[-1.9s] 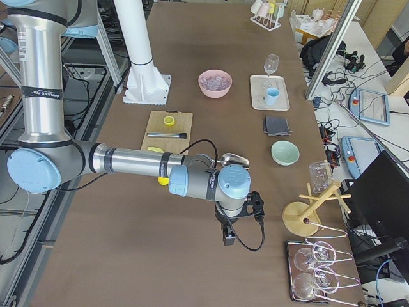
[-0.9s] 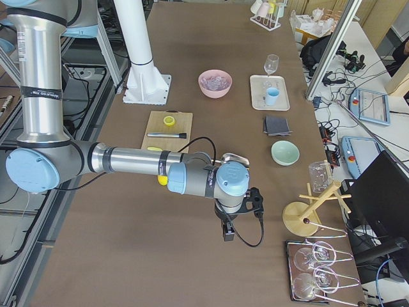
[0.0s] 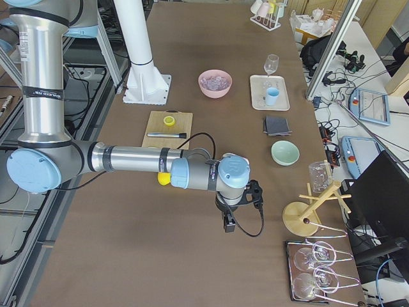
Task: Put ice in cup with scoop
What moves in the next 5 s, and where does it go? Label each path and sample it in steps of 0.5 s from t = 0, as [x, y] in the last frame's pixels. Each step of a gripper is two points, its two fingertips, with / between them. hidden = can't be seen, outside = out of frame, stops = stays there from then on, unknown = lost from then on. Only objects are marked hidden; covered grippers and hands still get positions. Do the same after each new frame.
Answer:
metal scoop: [231, 162] [231, 162] [231, 162] [231, 162] [231, 162] [231, 160] [231, 146] [232, 132] [230, 118] [225, 103] [221, 88]
robot's left gripper: outside/[226, 2] [229, 3]/[228, 8] [230, 17]/[225, 22] [227, 31]/[221, 34] [222, 44]/[212, 46] [216, 51]/[205, 52] [221, 56]/[209, 57] [223, 63]/[210, 64] [222, 66]/[209, 67] [223, 71]/[210, 73] [224, 76]/[211, 77]
robot's right gripper: [222, 199]/[226, 221] [222, 171]/[222, 191] [219, 156]/[217, 174] [217, 151]/[214, 168] [212, 151]/[210, 167] [210, 153]/[209, 168] [209, 159]/[209, 165] [209, 147]/[208, 150] [210, 122]/[211, 126] [215, 113]/[218, 116] [219, 105]/[223, 105]

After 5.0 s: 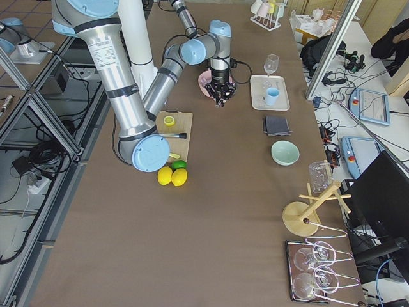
metal scoop: [220, 88] [221, 81] [218, 81] [215, 81] [215, 82] [216, 82] [217, 82] [217, 81] stops
robot's left gripper: [224, 76]/[211, 76] [222, 80]/[209, 80] [219, 81]/[206, 80] stops
robot's right gripper: [218, 105]/[223, 105] [222, 97]/[226, 97] [214, 93]/[218, 94] [210, 93]/[214, 93] stops

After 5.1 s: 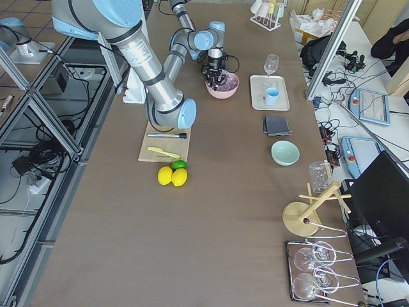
metal scoop: [219, 79] [219, 78] [218, 77] [218, 75] [220, 73] [224, 74] [231, 81] [243, 85] [255, 89] [262, 90] [261, 87]
robot's left gripper: [219, 82]/[206, 81] [219, 82]/[206, 81] [219, 82]/[206, 82] [219, 82]/[206, 82] [222, 80]/[209, 79] [225, 77]/[212, 76] [229, 73]/[216, 72] [233, 69]/[220, 68] [235, 66]/[222, 65] [237, 63]/[224, 62] [241, 55]/[228, 56]
robot's right gripper: [211, 90]/[214, 91] [209, 89]/[212, 90] [207, 90]/[211, 91] [206, 88]/[209, 90] [208, 83]/[211, 84] [210, 87]/[213, 88] [214, 93]/[216, 95] [225, 95]/[227, 97] [240, 93]/[242, 95] [247, 95]/[249, 97] [247, 90]/[249, 92]

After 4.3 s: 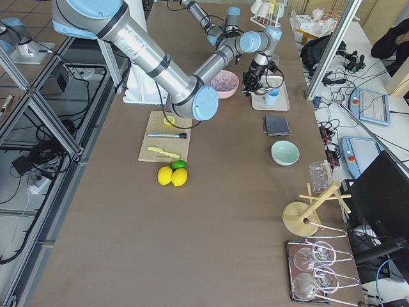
metal scoop: [263, 91] [262, 88] [261, 86] [259, 83] [261, 86] [263, 90] [261, 99] [250, 118] [240, 137] [231, 151] [226, 158]
robot's left gripper: [236, 65]/[223, 64] [240, 58]/[227, 58] [239, 52]/[227, 52] [239, 51]/[227, 52] [239, 51]/[228, 52] [244, 45]/[234, 47] [242, 32]/[234, 35] [235, 15]/[231, 20] outside/[230, 0] outside outside
robot's right gripper: [245, 94]/[247, 97] [248, 93]/[250, 95] [244, 86]/[246, 89] [245, 82]/[247, 85] [246, 80]/[248, 82] [249, 82]/[251, 84] [242, 97]/[244, 99] [222, 120]/[223, 123] [213, 137]/[213, 141] [208, 150]/[208, 153] [203, 156]/[203, 159]

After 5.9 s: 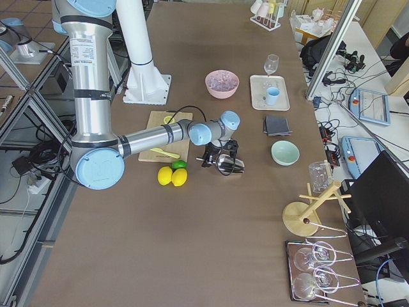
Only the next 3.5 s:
robot's right gripper: [203, 158]/[203, 165] [212, 148]/[211, 163] [232, 152]/[235, 170] [228, 187]/[232, 209] [219, 205]/[219, 230] [215, 209]/[215, 234] stops

